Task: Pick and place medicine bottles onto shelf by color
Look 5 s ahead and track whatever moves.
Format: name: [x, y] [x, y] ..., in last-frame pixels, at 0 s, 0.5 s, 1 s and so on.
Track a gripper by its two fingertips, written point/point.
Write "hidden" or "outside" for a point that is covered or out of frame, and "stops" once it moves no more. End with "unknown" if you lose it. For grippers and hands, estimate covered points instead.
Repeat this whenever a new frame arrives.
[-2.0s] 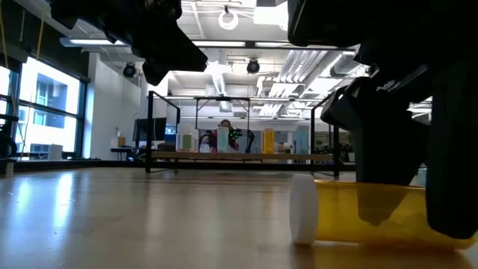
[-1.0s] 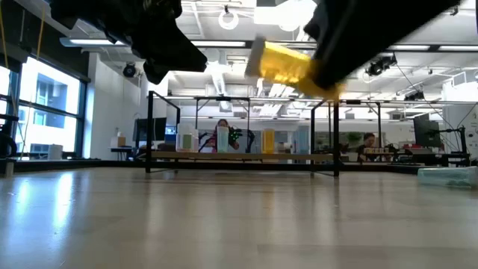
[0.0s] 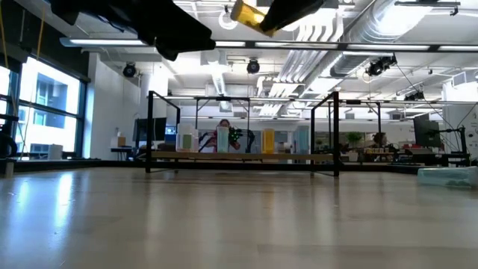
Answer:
amber pill bottle with white cap: [255, 17] [238, 16] [233, 13] [231, 12] [230, 12] [233, 19] [240, 38] [250, 61] [264, 101] [268, 131] [271, 138]
robot's left gripper: [215, 45]/[211, 36] [219, 30]/[214, 19] [224, 10]/outside [224, 10]/outside [223, 8]/outside [223, 12]/[221, 3] [233, 32]/[234, 27] [246, 56]/[249, 53] [262, 92]/[265, 89] [264, 123]/[268, 122] [269, 129]/[273, 128]
robot's right gripper: [265, 28]/[266, 30] [248, 25]/[249, 29] [244, 21]/[244, 26] [240, 16]/[241, 22] [240, 17]/[242, 23] outside/[250, 4] outside outside outside/[296, 1] outside/[298, 4] outside/[299, 5]

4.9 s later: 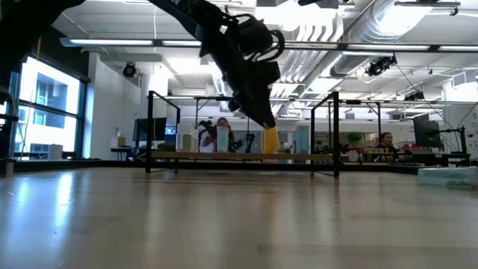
robot's left gripper: [268, 126]/[272, 125] [268, 130]/[272, 129] [266, 130]/[270, 130] [266, 130]/[270, 130] [266, 130]/[271, 130] [267, 128]/[272, 128] [253, 118]/[257, 118] [246, 138]/[250, 138] [254, 143]/[258, 143] [256, 146]/[261, 146] [245, 135]/[249, 135]
robot's right gripper: outside/[299, 5] outside/[299, 5] outside/[299, 6] outside/[299, 6] outside/[299, 6] outside/[299, 5] outside/[300, 6] outside/[300, 5] outside/[300, 5] outside/[300, 5] [307, 4]/[310, 16]

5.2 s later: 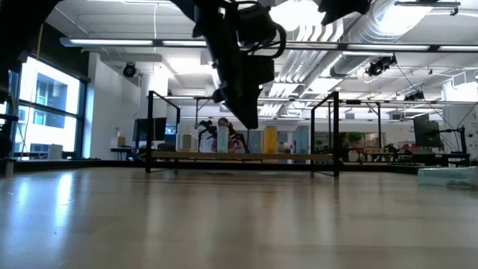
translucent pale green bottle: [450, 177] [450, 177] [450, 177] [450, 177] [450, 177] [450, 177] [450, 177] [450, 177] [428, 163] [375, 129] [330, 79]
robot's left gripper: [250, 128]/[254, 128] [249, 130]/[252, 130] [233, 96]/[235, 92] [220, 85]/[220, 80] [222, 74]/[220, 66] [224, 77]/[222, 67] [224, 78]/[222, 65] stops
robot's right gripper: [319, 13]/[321, 24] [353, 12]/[352, 24] [391, 65]/[389, 71] [441, 116]/[439, 118] [470, 149]/[469, 148] [452, 154]/[451, 151] [456, 159]/[456, 157] [471, 183]/[471, 180] [458, 183]/[458, 183] [395, 141]/[391, 148] [343, 85]/[337, 91]

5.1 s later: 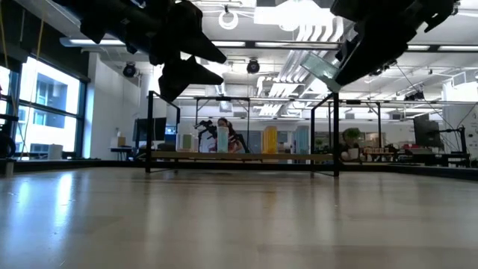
translucent pale green bottle: [324, 72] [305, 61] [284, 55] [262, 52] [256, 44] [253, 42] [254, 42] [255, 43] [255, 47] [254, 56] [253, 65]
robot's left gripper: [222, 80]/[224, 62] [221, 80]/[223, 59] [219, 74]/[220, 51] [227, 60]/[228, 35] [231, 52]/[231, 27] [248, 61]/[249, 36] [252, 54]/[253, 35] [253, 53]/[253, 40] [254, 61]/[255, 51] [253, 69]/[255, 60] [251, 77]/[253, 70]
robot's right gripper: [338, 82]/[333, 87] [315, 65]/[309, 64] [296, 72]/[289, 65] [272, 64]/[264, 53] [265, 54]/[258, 42] [263, 52]/[256, 41] [264, 51]/[256, 39] [261, 52]/[252, 34] [259, 50]/[253, 32] [262, 48]/[255, 28] [261, 34]/[259, 16]

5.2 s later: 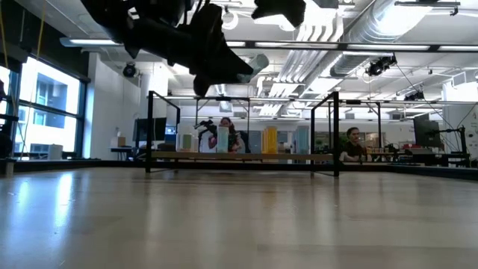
translucent pale green bottle: [252, 69] [254, 63] [250, 58] [227, 57] [216, 50] [216, 46] [216, 46] [217, 46] [222, 43] [238, 28] [239, 59]
robot's left gripper: [250, 78]/[252, 73] [250, 77]/[252, 72] [249, 73]/[250, 68] [226, 69]/[226, 64] [217, 62]/[216, 57] [217, 57]/[216, 51] [217, 56]/[216, 50] [217, 58]/[216, 50] [216, 53]/[214, 40] [206, 31]/[202, 15] [197, 11]/outside
robot's right gripper: [254, 18]/[256, 6] outside outside/[251, 9] [234, 9]/[237, 21] [214, 14]/[218, 30] [218, 24]/[223, 39] [216, 33]/[220, 46] [217, 36]/[219, 43] [222, 36]/[224, 43] [237, 16]/[241, 19] [238, 55]/[242, 57]

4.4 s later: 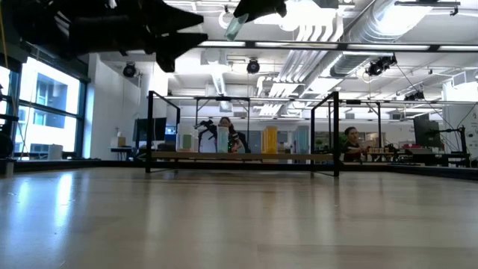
translucent pale green bottle: [238, 23] [242, 46] [228, 108] [220, 129] [221, 135] [223, 138] stops
robot's left gripper: [208, 37]/[205, 22] [198, 10]/outside [197, 10]/outside [197, 11]/outside [197, 11]/outside [192, 10]/outside stops
robot's right gripper: [236, 19]/[239, 23] [239, 41]/[243, 44] [226, 98]/[230, 100] [217, 120]/[219, 120] [218, 124]/[221, 124] [219, 129]/[222, 129] stops

